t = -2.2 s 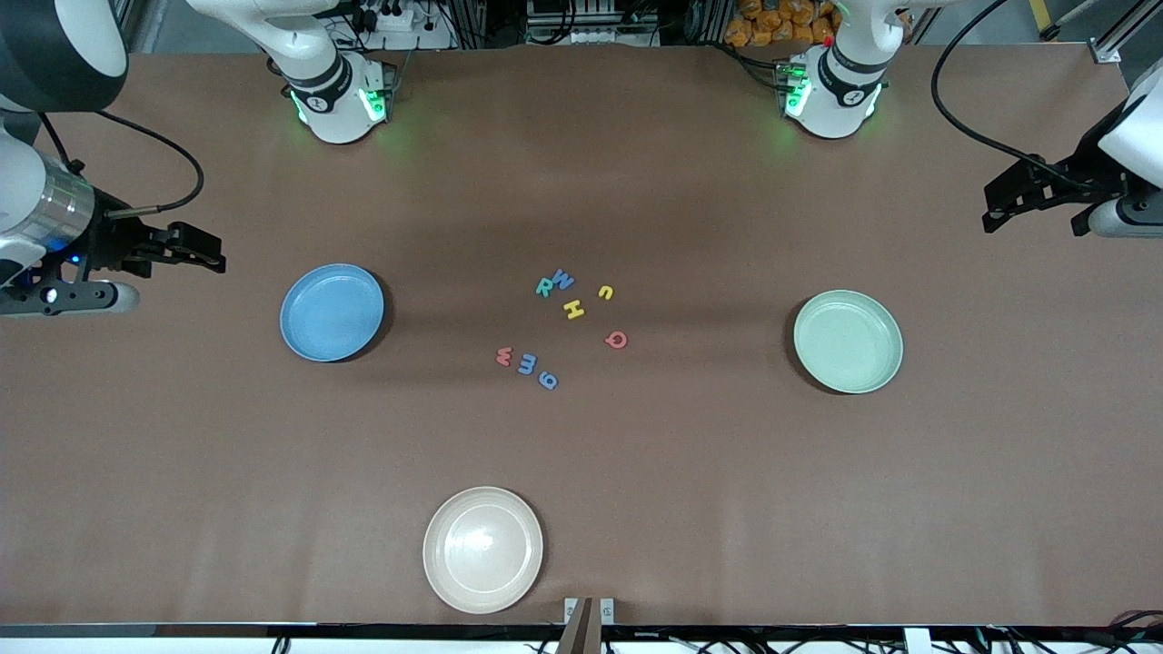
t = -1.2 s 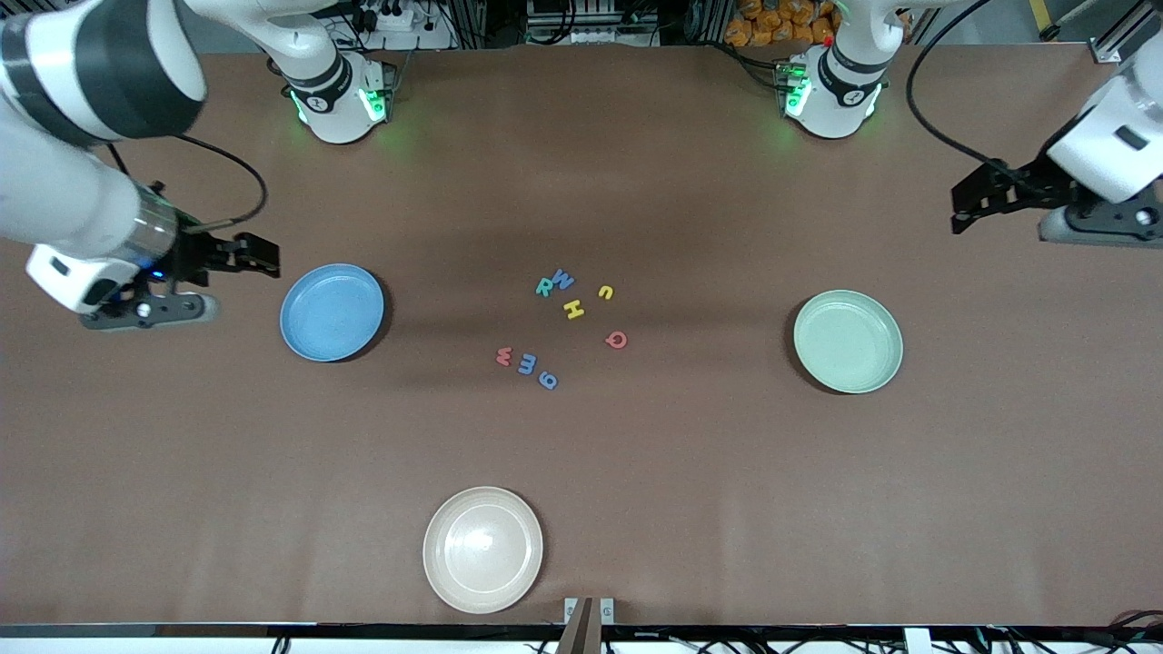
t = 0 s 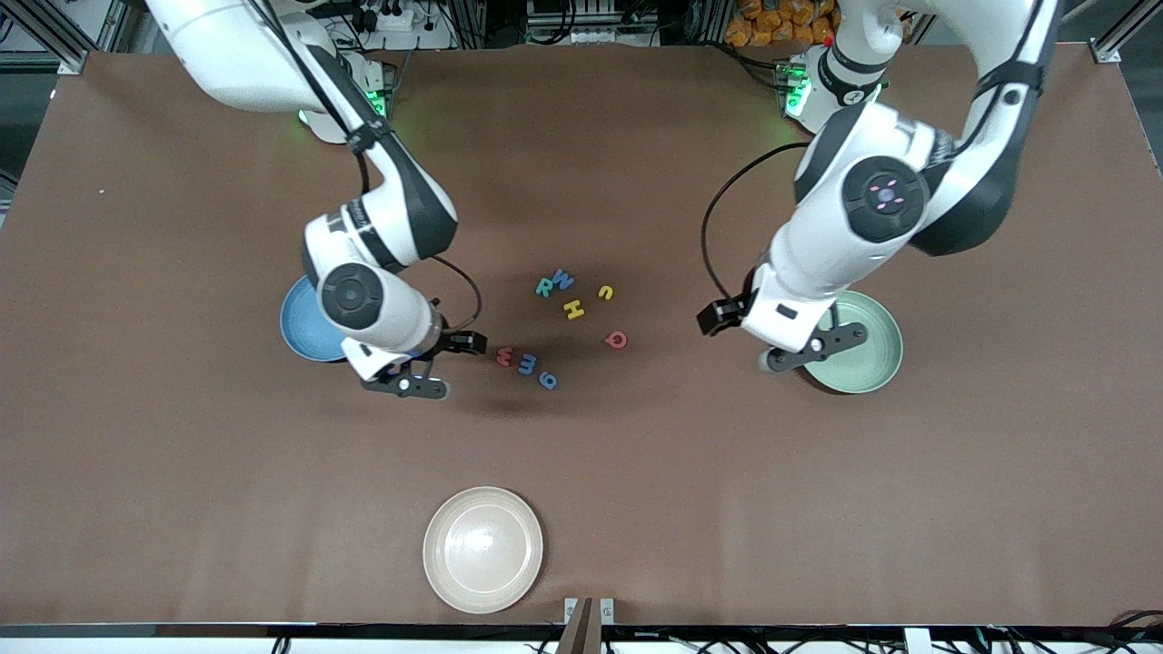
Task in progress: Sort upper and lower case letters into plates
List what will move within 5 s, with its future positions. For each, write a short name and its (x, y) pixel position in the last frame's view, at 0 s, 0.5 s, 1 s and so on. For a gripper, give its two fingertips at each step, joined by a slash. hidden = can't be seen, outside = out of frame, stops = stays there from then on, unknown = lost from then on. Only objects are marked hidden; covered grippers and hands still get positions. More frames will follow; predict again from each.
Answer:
robot's left gripper: (713, 330)/(769, 312) (650, 346)/(695, 318) (622, 359)/(660, 326) (609, 360)/(642, 327) (601, 355)/(632, 321) (602, 354)/(630, 322) (607, 356)/(633, 327) (608, 353)/(625, 333) (615, 358)/(626, 345) (665, 378)/(679, 365) (775, 376)/(794, 368)
robot's right gripper: (420, 343)/(470, 349) (453, 349)/(501, 354) (462, 351)/(509, 355) (466, 348)/(511, 354) (470, 347)/(515, 353) (472, 346)/(516, 352) (474, 347)/(515, 352) (478, 349)/(514, 353) (479, 351)/(516, 356) (485, 354)/(514, 358) (496, 356)/(511, 358)

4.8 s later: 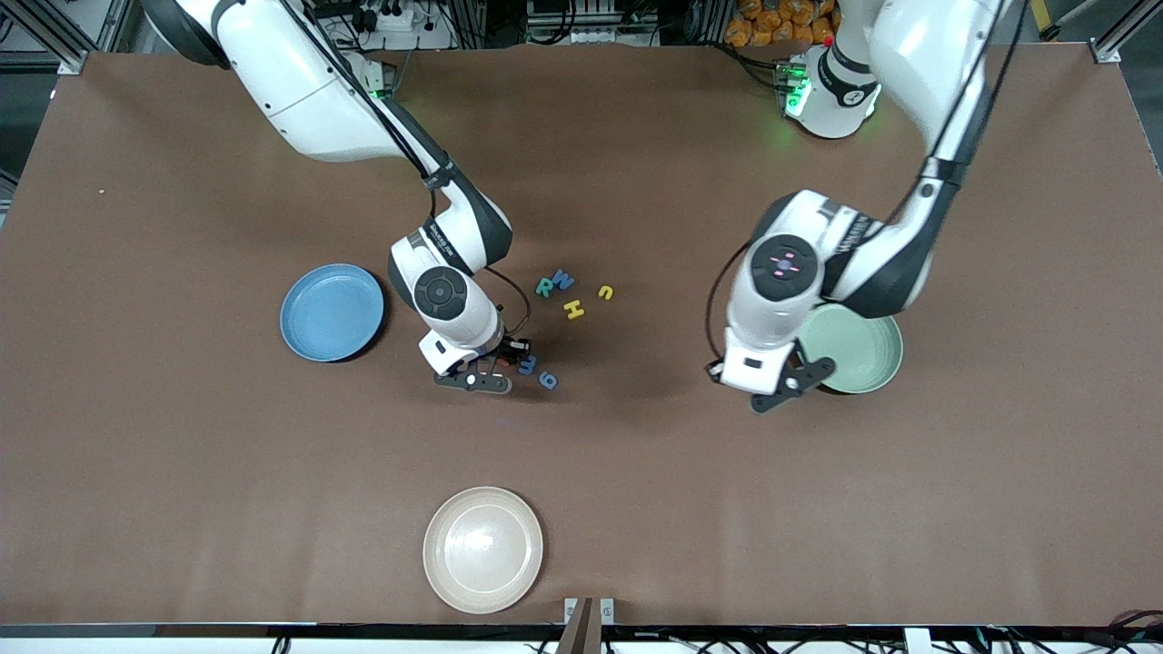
red letter w: (505, 356) (505, 356) (505, 356) hidden hidden hidden (338, 320) stops
robot's left gripper: (734, 379)/(752, 369) (825, 366)/(845, 361) (852, 353)/(872, 350) (808, 349)/(856, 346) (705, 327)/(756, 323) (598, 303)/(650, 298) (554, 311)/(603, 304) (551, 314)/(598, 305) (539, 317)/(584, 307) (546, 317)/(590, 307) (550, 316)/(593, 306)
robot's right gripper: (492, 356)/(513, 358) (496, 356)/(510, 358) (488, 354)/(502, 355) (420, 357)/(434, 359) (327, 331)/(341, 331) (320, 312)/(336, 313) (291, 314)/(333, 317) (267, 343)/(315, 349) (291, 365)/(341, 367) (318, 377)/(367, 379) (340, 379)/(388, 384)

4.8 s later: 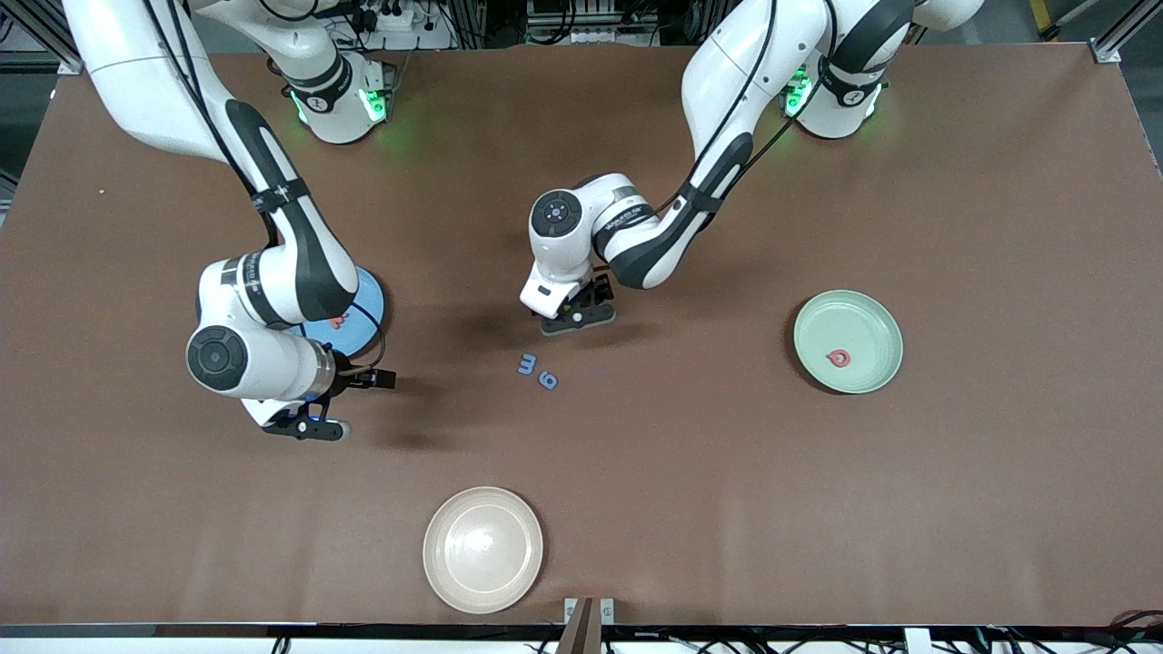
robot's left gripper: (550, 316)/(593, 306) (555, 318)/(593, 309) (563, 318)/(584, 313) (566, 321)/(583, 316) (598, 348)/(616, 342) (721, 372)/(742, 367) (827, 379)/(848, 378) (851, 375)/(871, 376) (846, 360)/(865, 360) (819, 350)/(863, 353) (748, 335)/(798, 336)
robot's right gripper: (339, 376)/(387, 381) (344, 381)/(391, 387) (346, 381)/(393, 386) (346, 381)/(393, 386) (374, 384)/(421, 389) (458, 369)/(505, 371) (494, 360)/(541, 363) (497, 360)/(543, 366) (502, 363)/(539, 369) (509, 365)/(536, 370) (516, 368)/(530, 370)

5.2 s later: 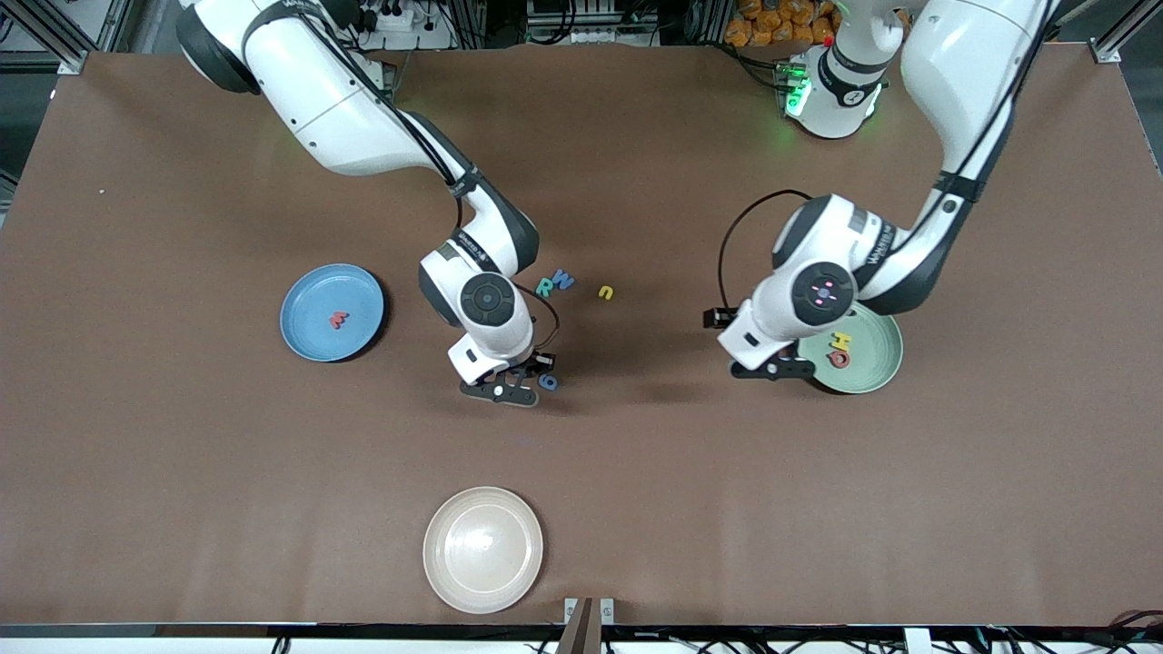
blue letter W: (561, 280) (561, 280) hidden hidden (561, 280) (561, 280) (561, 280) (561, 280) (561, 280) (561, 280) (588, 279)
robot's left gripper: (719, 325)/(769, 324) (644, 294)/(695, 303) (568, 266)/(613, 286) (547, 268)/(587, 292) (540, 258)/(577, 284) (543, 253)/(578, 278) (547, 255)/(579, 279) (549, 263)/(579, 288) (548, 266)/(576, 289) (554, 279)/(568, 291) (559, 270)/(577, 281)
robot's right gripper: (514, 370)/(527, 372) (465, 376)/(479, 379) (354, 362)/(368, 364) (314, 332)/(328, 334) (314, 319)/(334, 322) (295, 325)/(342, 334) (323, 352)/(370, 364) (377, 380)/(426, 384) (382, 408)/(432, 399) (381, 416)/(431, 398) (407, 424)/(455, 402)

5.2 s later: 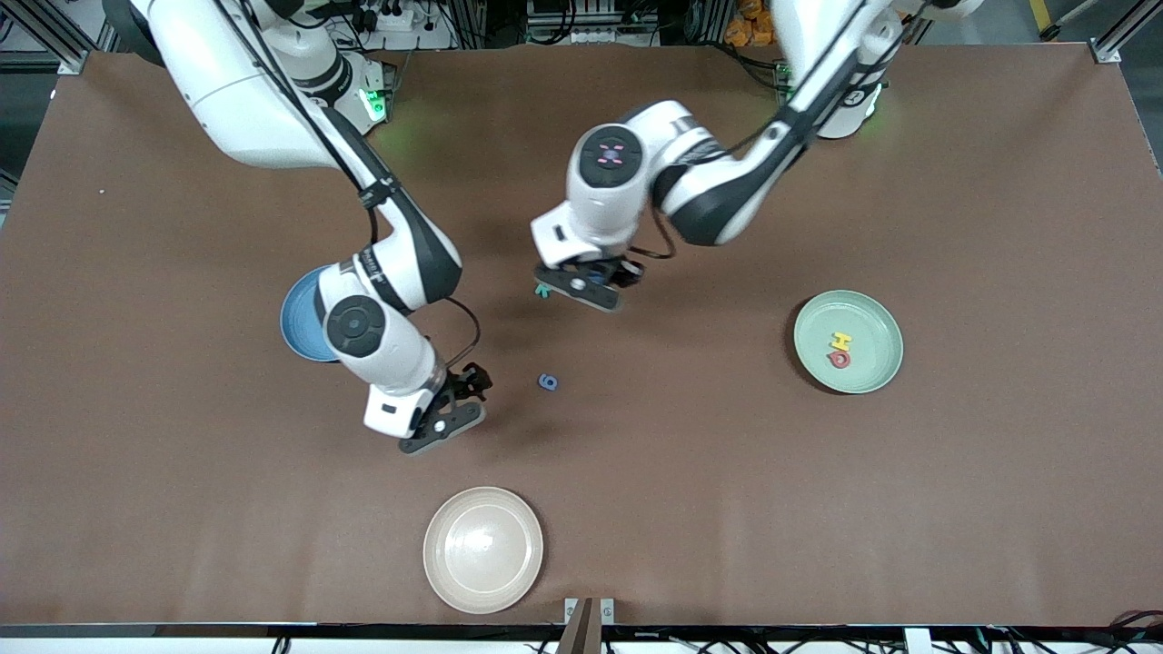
blue letter W: (602, 278) hidden hidden hidden hidden (845, 374) stops
robot's left gripper: (589, 278)/(610, 286) (752, 346)/(777, 349) (840, 355)/(862, 358) (841, 359)/(872, 364) (866, 382)/(926, 390) (854, 377)/(918, 388) (855, 377)/(918, 388) (834, 369)/(897, 382) (826, 366)/(888, 380) (767, 350)/(826, 367) (748, 345)/(807, 361)
robot's right gripper: (434, 422)/(480, 397) (463, 412)/(506, 384) (466, 413)/(508, 384) (468, 412)/(510, 384) (465, 410)/(509, 384) (496, 405)/(537, 377) (517, 408)/(555, 379) (523, 407)/(561, 378) (529, 398)/(565, 368) stops

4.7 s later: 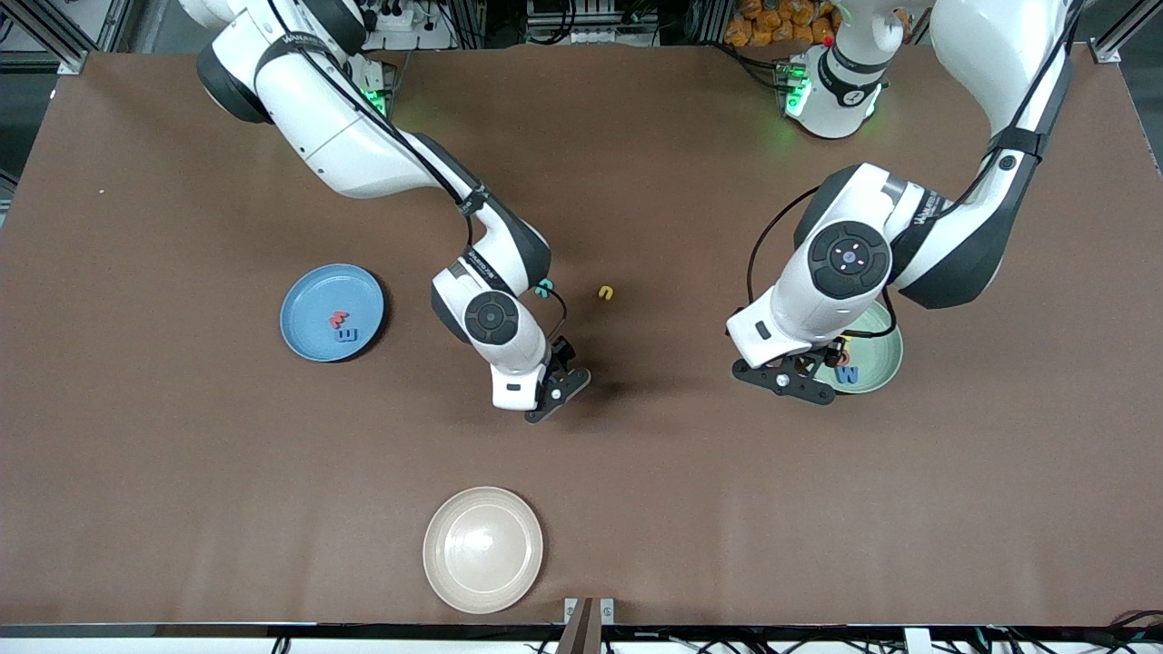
robot's left gripper: (745, 343)/(804, 360) (748, 345)/(807, 361) (736, 341)/(794, 356) (731, 339)/(789, 354) (699, 326)/(757, 337) (619, 310)/(674, 323) (567, 315)/(618, 329) (530, 292)/(575, 310) (522, 290)/(563, 309) (521, 287)/(560, 305) (521, 281)/(554, 297)
robot's right gripper: (529, 395)/(560, 369) (531, 392)/(555, 372) (536, 387)/(551, 375) (534, 382)/(544, 374) (510, 380)/(520, 371) (453, 368)/(464, 359) (367, 348)/(378, 339) (322, 324)/(334, 316) (319, 322)/(338, 307) (301, 328)/(333, 301) (259, 335)/(303, 302)

